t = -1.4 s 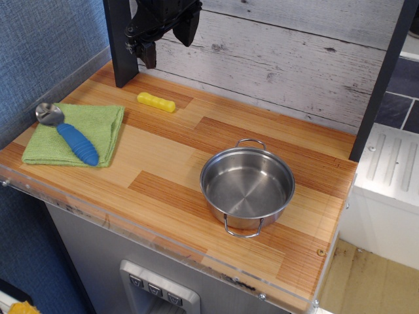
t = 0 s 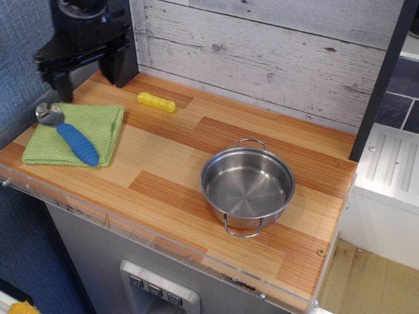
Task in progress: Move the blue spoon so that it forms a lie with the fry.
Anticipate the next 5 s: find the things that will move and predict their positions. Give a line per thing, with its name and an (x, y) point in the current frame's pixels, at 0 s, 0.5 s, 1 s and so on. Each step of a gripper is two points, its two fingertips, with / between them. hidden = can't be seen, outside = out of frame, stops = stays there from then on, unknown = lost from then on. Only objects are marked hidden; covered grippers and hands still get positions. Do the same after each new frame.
blue-handled metal spoon: (68, 134) (68, 134) (68, 134) (69, 135) (68, 132) (66, 114) (106, 92) (168, 89) (216, 101) (235, 111) (238, 118)
black robot gripper: (67, 101)/(113, 83) (55, 132)/(100, 113) (51, 154)/(95, 136) (62, 154)/(91, 143) (64, 151)/(88, 141) (65, 132)/(88, 122) (109, 110)/(129, 100) (174, 106)/(190, 95) (223, 117)/(235, 105) (245, 127)/(255, 115) (248, 133)/(258, 121)

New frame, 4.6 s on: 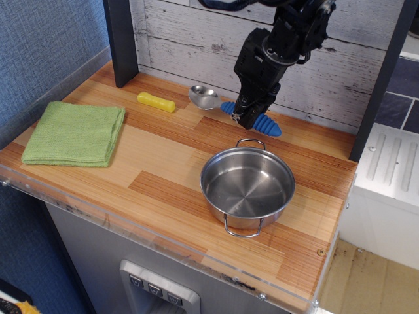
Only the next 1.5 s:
blue-handled metal spoon: (236, 113) (238, 119) (236, 124) (235, 126)
black robot gripper: (246, 128)/(257, 116) (249, 134)/(259, 122) (241, 142)/(260, 120) (233, 129)/(255, 102)

